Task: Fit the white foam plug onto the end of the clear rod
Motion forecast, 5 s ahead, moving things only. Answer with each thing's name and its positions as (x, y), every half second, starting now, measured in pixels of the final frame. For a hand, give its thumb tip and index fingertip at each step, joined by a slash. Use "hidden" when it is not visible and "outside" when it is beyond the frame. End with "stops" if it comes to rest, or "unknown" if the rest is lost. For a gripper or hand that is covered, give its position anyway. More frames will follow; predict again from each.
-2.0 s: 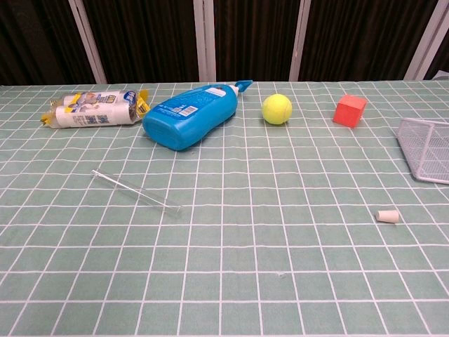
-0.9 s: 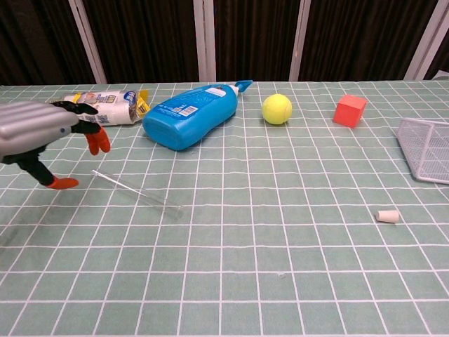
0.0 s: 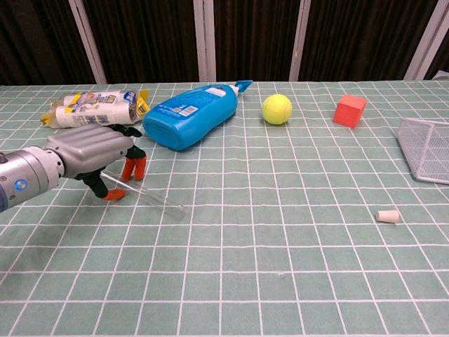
clear glass tube: (140, 191) (145, 182) (155, 154) (139, 115) (129, 98) (125, 97) (121, 95) (120, 95) (120, 94) (129, 93) (176, 98)
white foam plug: (387, 216) (387, 216) (387, 216) (387, 216) (387, 216) (387, 216) (387, 216) (387, 216) (386, 213) (383, 194) (371, 117)
left robot hand: (124, 193)/(125, 179) (123, 190)/(119, 179) (136, 166)/(130, 156) (120, 135)/(115, 126) (109, 120)/(104, 112) (105, 118)/(100, 110) (101, 114)/(96, 107) (100, 115)/(95, 108) (100, 114)/(95, 108) (109, 115)/(104, 109) (156, 123)/(151, 119)
right robot hand: outside outside outside outside (430, 213)/(408, 183) (399, 223)/(383, 198) (388, 223)/(378, 204) (390, 221)/(385, 207) (390, 220)/(385, 207) (386, 201)/(381, 187) (372, 125)/(368, 111)

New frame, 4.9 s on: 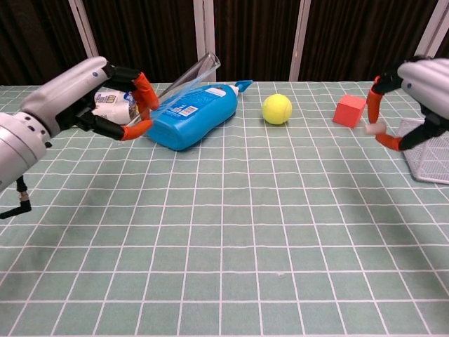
clear glass tube: (172, 96) (200, 106) (208, 99) (206, 97) (214, 98) (225, 100) (227, 102) (232, 102) (234, 102) (238, 104) (239, 103)
white foam plug: (375, 128) (340, 51) (309, 39) (301, 42) (296, 50) (297, 52) (298, 56) (296, 57) (296, 59) stops
left robot hand: (151, 123)/(146, 118) (187, 124)/(179, 122) (195, 117)/(186, 114) (195, 115)/(185, 114) (202, 117)/(192, 115) (213, 120)/(203, 118) (216, 121)/(205, 120) (220, 120)/(209, 119) (223, 121)/(212, 120) (228, 121)/(216, 120) (229, 120)/(218, 120)
right robot hand: (377, 136)/(373, 122) (344, 60)/(338, 43) (314, 48)/(306, 32) (305, 50)/(298, 34) (300, 57)/(293, 42) (301, 59)/(294, 44) (302, 63)/(295, 48) (301, 65)/(293, 50) (300, 67)/(293, 52) (300, 69)/(292, 54) (302, 71)/(272, 20)

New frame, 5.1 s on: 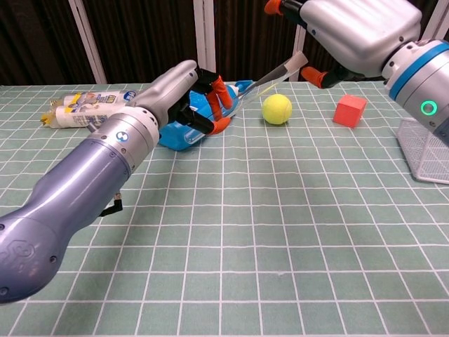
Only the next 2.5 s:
clear glass tube: (239, 103) (226, 113) (199, 154) (174, 182) (167, 189) (166, 190)
white foam plug: (295, 62) (285, 77) (257, 142) (228, 184) (223, 199) (223, 200)
left robot hand: (229, 119)/(218, 119) (216, 129)/(205, 127) (183, 167)/(175, 162) (154, 191)/(147, 183) (139, 190)/(146, 170) (97, 173)/(111, 126)
right robot hand: (302, 72)/(267, 9) (331, 72)/(295, 1) (348, 55)/(324, 0) (355, 50)/(338, 0) (366, 57)/(354, 0) (415, 83)/(397, 0)

